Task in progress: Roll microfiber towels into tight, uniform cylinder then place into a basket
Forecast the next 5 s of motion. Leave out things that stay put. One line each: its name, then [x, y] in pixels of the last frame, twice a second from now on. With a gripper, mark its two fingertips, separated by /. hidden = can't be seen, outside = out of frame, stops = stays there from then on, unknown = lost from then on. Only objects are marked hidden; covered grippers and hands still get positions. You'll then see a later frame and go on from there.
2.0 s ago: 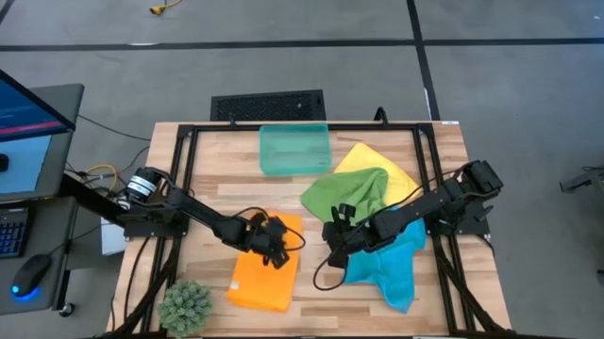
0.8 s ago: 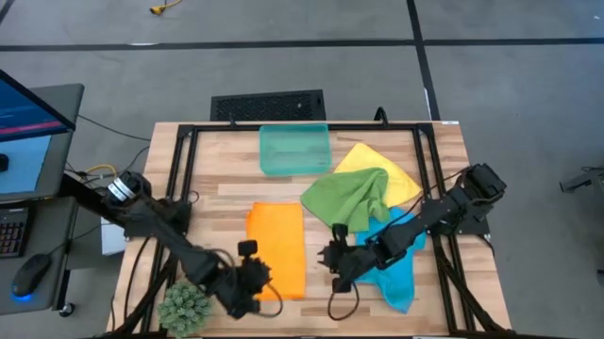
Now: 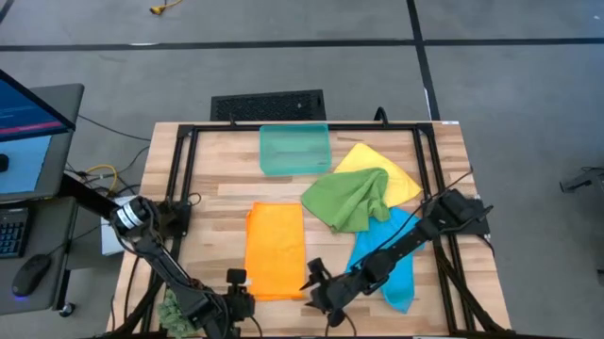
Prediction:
orange microfiber towel: [275, 250] [275, 250] [276, 254] [277, 258] [279, 260] [282, 259] stops
robot's left gripper: [254, 297]/[253, 304] [252, 292]/[252, 299] [254, 291]/[255, 297] [256, 295]/[256, 295] [262, 315]/[262, 315] [264, 290]/[264, 290] [263, 252]/[263, 252] [261, 243]/[261, 243] [264, 247]/[266, 252] [262, 245]/[264, 257] [251, 268]/[252, 280]
robot's right gripper: [305, 305]/[299, 290] [301, 300]/[296, 285] [302, 296]/[298, 284] [301, 293]/[301, 292] [307, 307]/[306, 306] [308, 288]/[308, 287] [305, 251]/[305, 250] [306, 246]/[306, 245] [304, 246]/[307, 239] [308, 250]/[311, 240] [323, 272]/[323, 263]

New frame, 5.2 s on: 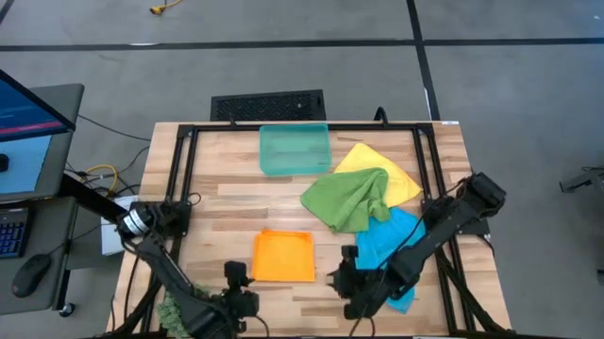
robot's left gripper: [255, 279]/[255, 291] [260, 268]/[261, 280] [267, 257]/[270, 268] [263, 258]/[266, 269] [261, 268]/[264, 279] [264, 271]/[267, 282] [281, 270]/[284, 281] [275, 273]/[277, 285] [267, 276]/[269, 287] [250, 281]/[252, 292] [252, 282]/[253, 294]
robot's right gripper: [328, 284]/[327, 275] [312, 288]/[311, 279] [300, 276]/[300, 269] [304, 275]/[304, 274] stops

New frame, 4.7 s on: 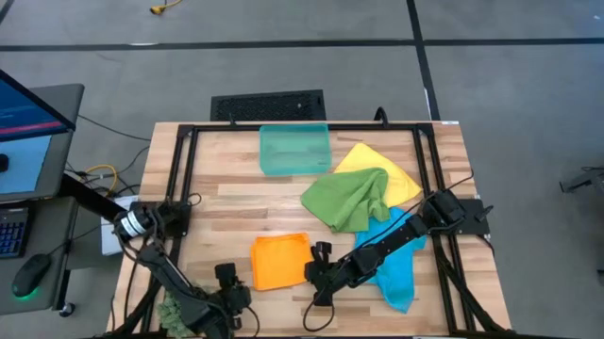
orange microfiber towel: [282, 261] [281, 262] [283, 265] [285, 268] [287, 269] [288, 269] [288, 269] [285, 269] stops
robot's left gripper: [244, 282]/[245, 294] [257, 282]/[257, 294] [264, 288]/[264, 299] [264, 282]/[265, 290] [265, 289]/[265, 289] [265, 289]/[265, 290] [264, 290]/[265, 290] [263, 293]/[263, 293] [264, 293]/[264, 293] [264, 293]/[264, 293] [262, 303]/[262, 303]
robot's right gripper: [308, 275]/[308, 274] [307, 280]/[307, 275] [308, 284]/[307, 275] [308, 287]/[307, 278] [309, 290]/[308, 281] [324, 293]/[322, 284] [325, 304]/[323, 295] [318, 300]/[314, 289] [313, 292]/[309, 281] [313, 290]/[311, 280] [312, 300]/[312, 298]

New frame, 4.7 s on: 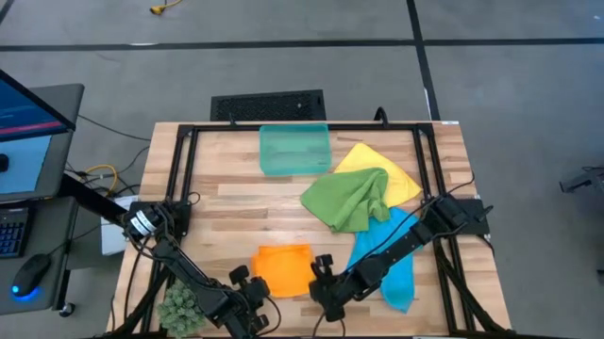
orange microfiber towel: [284, 271] [285, 275] [286, 279] [289, 279] [294, 277] [298, 274] stops
robot's left gripper: [263, 296]/[263, 296] [261, 304]/[261, 304] [256, 301]/[256, 301] [257, 301]/[257, 301] [262, 286]/[262, 286] [266, 275]/[266, 275] stops
robot's right gripper: [312, 289]/[312, 286] [313, 307]/[313, 307] [310, 308]/[310, 307] [315, 318]/[315, 317] [314, 316]/[314, 316] [313, 314]/[313, 313] [318, 316]/[318, 308] [327, 322]/[325, 313] [312, 319]/[309, 311] [310, 314]/[308, 306] [310, 298]/[310, 290]

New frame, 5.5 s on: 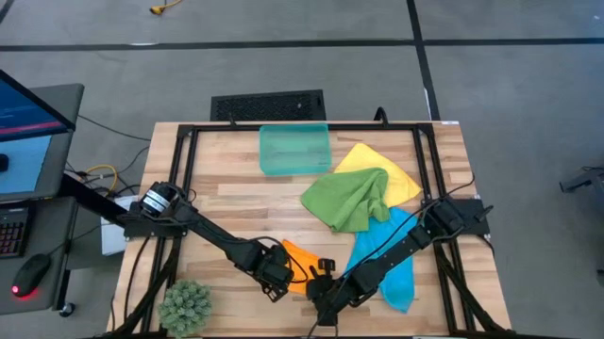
orange microfiber towel: [296, 269] [296, 269] [295, 269] [293, 268] [293, 268] [294, 268] [295, 271] [295, 279] [296, 283] stops
robot's left gripper: [269, 277]/[270, 277] [265, 278]/[268, 285] [255, 269]/[256, 278] [265, 289]/[264, 299] [269, 276]/[268, 284] [270, 270]/[269, 279] [271, 268]/[271, 273] [263, 288]/[263, 288] [265, 303]/[265, 303] stops
robot's right gripper: [312, 297]/[312, 289] [313, 298]/[313, 290] [313, 298]/[313, 290] [314, 299]/[314, 291] [314, 299]/[314, 291] [314, 300]/[314, 291] [314, 300]/[314, 291] [314, 305]/[313, 296] [317, 306]/[315, 298] [321, 304]/[319, 295] [338, 294]/[337, 287]

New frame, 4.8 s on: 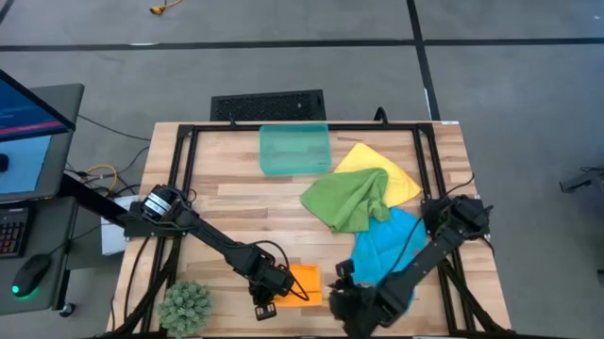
robot's right gripper: [331, 294]/[330, 286] [336, 296]/[335, 288] [327, 311]/[322, 300] [325, 313]/[317, 300] [323, 312]/[315, 299] [322, 309]/[315, 296] [323, 306]/[317, 292] [322, 309]/[315, 295] [325, 312]/[318, 298] [323, 308]/[317, 294] [318, 293]/[316, 284]

